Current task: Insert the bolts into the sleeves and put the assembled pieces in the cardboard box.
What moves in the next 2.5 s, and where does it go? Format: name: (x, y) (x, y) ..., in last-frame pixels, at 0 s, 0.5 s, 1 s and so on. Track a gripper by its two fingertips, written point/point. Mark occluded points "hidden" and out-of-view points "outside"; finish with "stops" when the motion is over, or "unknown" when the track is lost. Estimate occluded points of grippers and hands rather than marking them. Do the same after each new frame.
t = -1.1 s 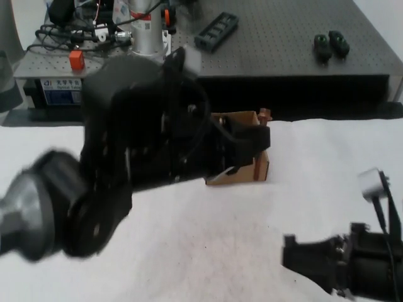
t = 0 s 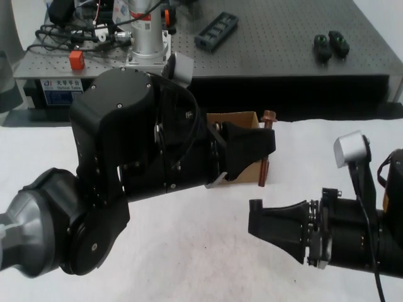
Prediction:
copper-colored bolt: (266, 148) (264, 146) (274, 149) (258, 124) (239, 128) (234, 159)
black sleeve: (256, 215) (258, 193) (272, 159) (258, 118) (239, 124) (233, 155)
left gripper: (273, 141)/(269, 140) (272, 140)/(267, 138) (266, 145)/(260, 141) (207, 175)/(201, 168) (129, 236)/(124, 231) (77, 295)/(71, 293)
right gripper: (250, 223)/(253, 216) (251, 201)/(254, 194) (264, 167)/(267, 162) (252, 123)/(249, 118) (238, 120)/(228, 113) (237, 141)/(223, 130)

